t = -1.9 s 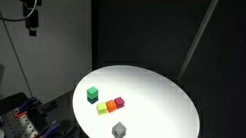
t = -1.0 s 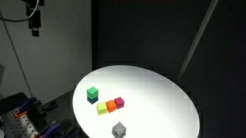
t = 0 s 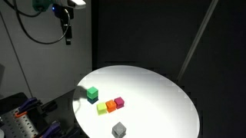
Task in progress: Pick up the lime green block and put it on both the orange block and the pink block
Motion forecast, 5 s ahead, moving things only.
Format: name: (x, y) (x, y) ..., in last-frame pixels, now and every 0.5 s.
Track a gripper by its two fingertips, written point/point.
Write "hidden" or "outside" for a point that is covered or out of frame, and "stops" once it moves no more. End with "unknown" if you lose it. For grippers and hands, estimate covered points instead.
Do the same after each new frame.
gripper: (68, 45)/(66, 37) (79, 54)/(76, 47) (83, 61)/(79, 54) (83, 64)/(78, 58) (82, 65)/(78, 58) (86, 68)/(81, 61) (90, 74)/(84, 67) (90, 82)/(83, 75) (91, 87)/(84, 80) (92, 88)/(85, 81) (93, 90)/(86, 83)

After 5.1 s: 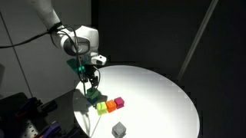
gripper: (93, 90)/(87, 83) (94, 91)/(88, 84) (94, 94)/(88, 87) (94, 94)/(88, 87) (94, 93)/(88, 87) (95, 95)/(88, 88) (95, 96)/(88, 89) (95, 97)/(90, 91) (93, 96)/(90, 92) (92, 96)/(89, 92) (93, 93)/(90, 89)

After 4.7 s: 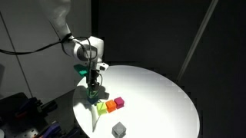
green block: (93, 92) (95, 92) (98, 92) (101, 92) (106, 93) (110, 93) (113, 94) (114, 97) (115, 98) stops
gripper: (93, 95)/(90, 91) (94, 92)/(91, 89) (96, 93)/(94, 89) (100, 95)/(98, 91) (104, 95)/(103, 90) (110, 96)/(108, 91) (113, 97)/(111, 92) (114, 99)/(112, 94) (114, 101)/(113, 96) stops

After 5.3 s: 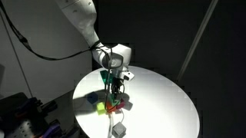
gripper: (115, 103)/(113, 98) (115, 103)/(112, 95) (115, 101)/(112, 93) (114, 95)/(110, 87) (109, 90)/(105, 82) (103, 88)/(98, 80) (100, 86)/(94, 79) (97, 83)/(92, 76) (93, 79)/(88, 72) (89, 76)/(84, 69) (83, 74)/(78, 67)

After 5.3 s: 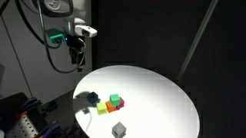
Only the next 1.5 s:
gripper: (79, 72)/(74, 65) (77, 70)/(72, 63) (77, 68)/(72, 61) (77, 67)/(72, 60)

